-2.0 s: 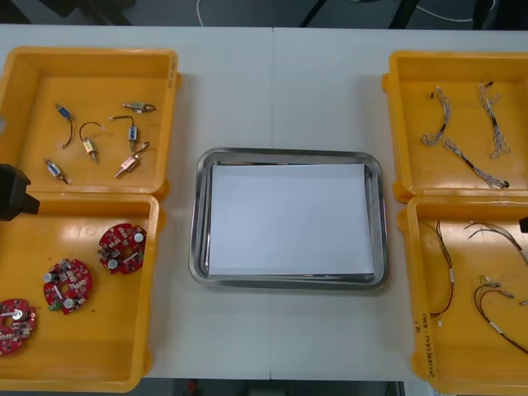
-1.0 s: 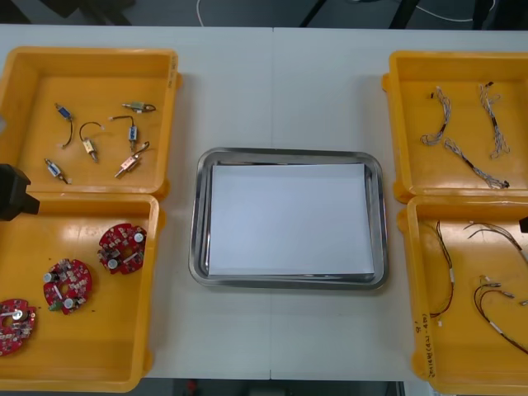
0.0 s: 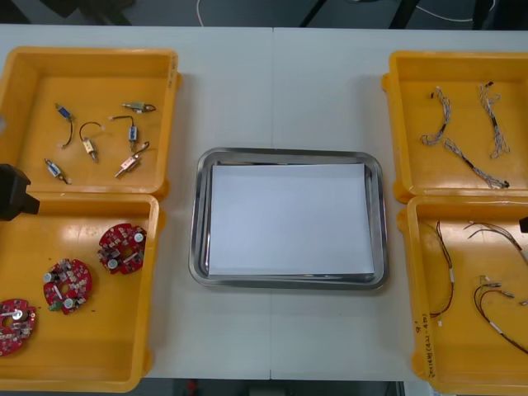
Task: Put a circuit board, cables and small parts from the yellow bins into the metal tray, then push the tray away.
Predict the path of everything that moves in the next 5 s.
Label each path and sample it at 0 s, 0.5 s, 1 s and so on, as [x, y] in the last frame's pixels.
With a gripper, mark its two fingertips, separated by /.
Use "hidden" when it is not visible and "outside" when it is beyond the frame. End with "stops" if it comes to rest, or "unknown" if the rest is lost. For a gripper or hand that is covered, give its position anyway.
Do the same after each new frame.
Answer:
robot's left gripper: [34, 209]/[0, 209] [34, 209]/[0, 209] [34, 209]/[0, 209] [34, 209]/[0, 209] [34, 209]/[0, 209] [34, 209]/[0, 209] [40, 223]/[8, 219] [38, 233]/[8, 229] [35, 250]/[12, 235] [35, 265]/[12, 251] [31, 288]/[14, 266]
robot's right gripper: [521, 228]/outside [521, 228]/outside [521, 228]/outside [521, 228]/outside [521, 228]/outside [521, 228]/outside [522, 218]/outside outside outside outside outside

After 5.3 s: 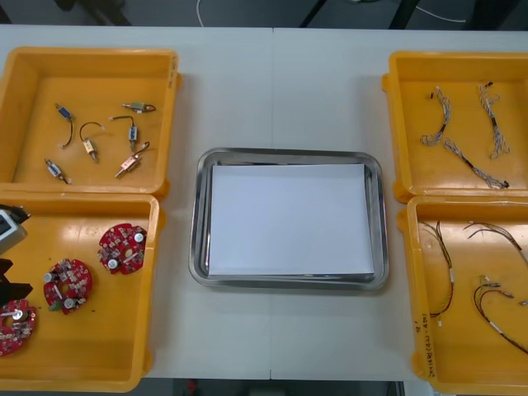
round red circuit board: [68, 286] [68, 286] [68, 286] [68, 286] [68, 286] [68, 286] [68, 286] [68, 286] [66, 287] [57, 282] [46, 275]
robot's left gripper: [30, 289]/[13, 267] [45, 305]/[29, 284] [54, 303]/[40, 282] [60, 306]/[47, 285] [62, 312]/[49, 290] [61, 314]/[49, 292] [69, 315]/[57, 293] [70, 315]/[58, 293] [64, 305]/[63, 302] [64, 304]/[63, 302] [44, 293]/[43, 291]
robot's right gripper: outside outside [515, 326]/outside [520, 334]/outside [497, 337]/[518, 321] [491, 339]/[513, 324] [486, 334]/[506, 318] stops

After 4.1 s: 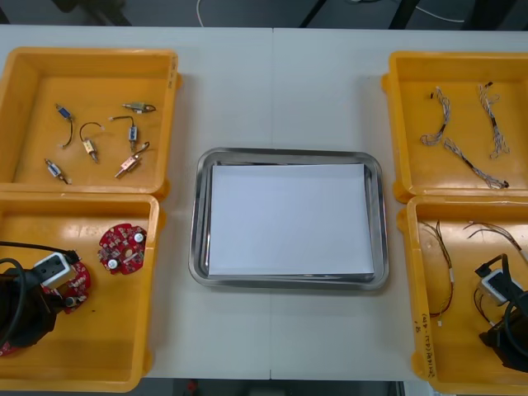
round red circuit board: [66, 287] [55, 280] [44, 273] [44, 266] [51, 258] [88, 240] [126, 223] [166, 214] [191, 212] hidden hidden
multicoloured cable harness: [502, 320] [502, 320] [502, 320] [501, 319] [500, 318] [507, 316] [520, 299] hidden hidden [525, 199] [521, 211]
robot's left gripper: [64, 305]/[62, 302] [65, 304]/[63, 301] [38, 292]/[37, 289] [32, 290]/[31, 287] [44, 278]/[42, 276] [84, 262]/[81, 259] [129, 244]/[126, 242] [177, 227]/[174, 226] [217, 233]/[214, 232] [246, 244]/[243, 243] [246, 257]/[243, 256]
robot's right gripper: [483, 337]/[503, 321] [485, 334]/[505, 318] [486, 336]/[506, 321] [490, 333]/[501, 325] [491, 327]/[491, 326] [496, 329]/[496, 329] [526, 318]/[526, 318] outside outside outside outside

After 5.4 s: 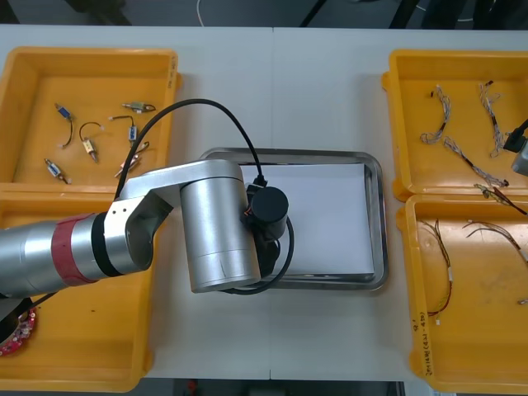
multicoloured cable harness: [521, 210] [523, 207] [523, 207] [523, 207] [524, 207] [498, 205] [439, 208] [382, 209] [353, 215] [337, 228] [333, 235]
robot's left gripper: [247, 258]/[244, 257] [250, 259]/[244, 257] [262, 260]/[235, 254] [260, 253]/[232, 248] [217, 223]/[187, 222] [169, 178]/[138, 179] [107, 143]/[75, 150] [62, 136]/[30, 145] [37, 139]/[5, 149] [39, 138]/[8, 144] [45, 137]/[17, 146]
robot's right gripper: outside outside outside outside outside [503, 210]/[503, 209] [443, 213]/[443, 212] [373, 209]/[373, 208] [343, 224]/[343, 224] [331, 232]/[331, 232] [325, 248]/[325, 247]

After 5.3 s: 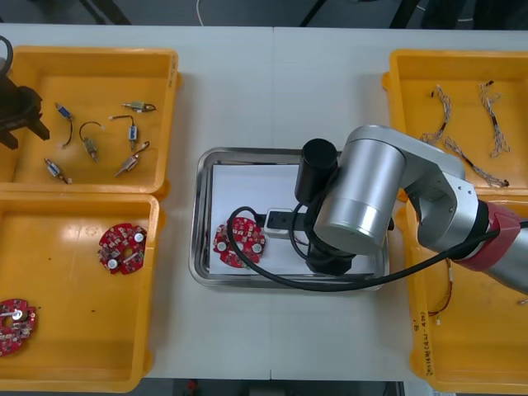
small blue solenoid with lead: [56, 171] [56, 171] [56, 171] [56, 171] [56, 171] [55, 171] [56, 170] [59, 168] [60, 162] [64, 149] [84, 129]
robot's left gripper: [48, 140]/[21, 149] [57, 154]/[30, 159] [59, 160]/[33, 165] [62, 157]/[36, 163] [64, 165]/[39, 171] [69, 167]/[45, 173] [63, 170]/[56, 172] [64, 170]/[56, 172] [74, 157]/[66, 158] [73, 142]/[65, 143] [87, 125]/[77, 126]
robot's right gripper: [322, 249]/[323, 247] [318, 260]/[323, 234] [317, 260]/[322, 234] [329, 244]/[337, 217] [352, 184]/[364, 158] [414, 126]/[433, 105] [493, 78]/[523, 65] outside outside outside [509, 116]/outside

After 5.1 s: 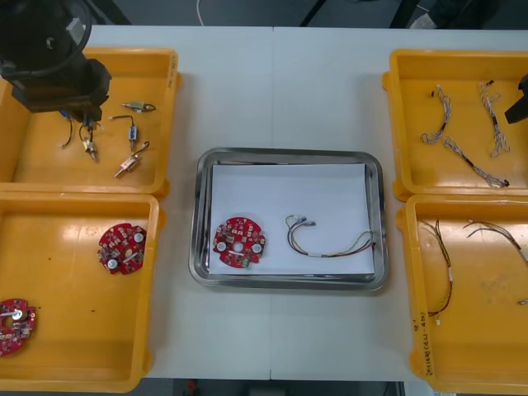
small blue solenoid with lead: [87, 125] [138, 143] [189, 162] [232, 181] [241, 193] stops
robot's left gripper: [95, 121]/[86, 122] [155, 122]/[146, 125] [196, 153]/[186, 154] [236, 170]/[227, 173] [246, 182]/[238, 184] [246, 187]/[238, 189] [249, 186]/[233, 189] [253, 184]/[227, 189] [238, 170]/[211, 178] [203, 160]/[175, 161] [174, 146]/[146, 144]
robot's right gripper: [508, 121]/outside [500, 137]/outside [490, 140]/[518, 134] [475, 158]/[497, 150] [462, 163]/[483, 154] [458, 166]/[478, 157] [460, 171]/[480, 163] [459, 176]/[479, 167] [454, 175]/[474, 167] [454, 175]/[474, 167] [464, 171]/[464, 171]

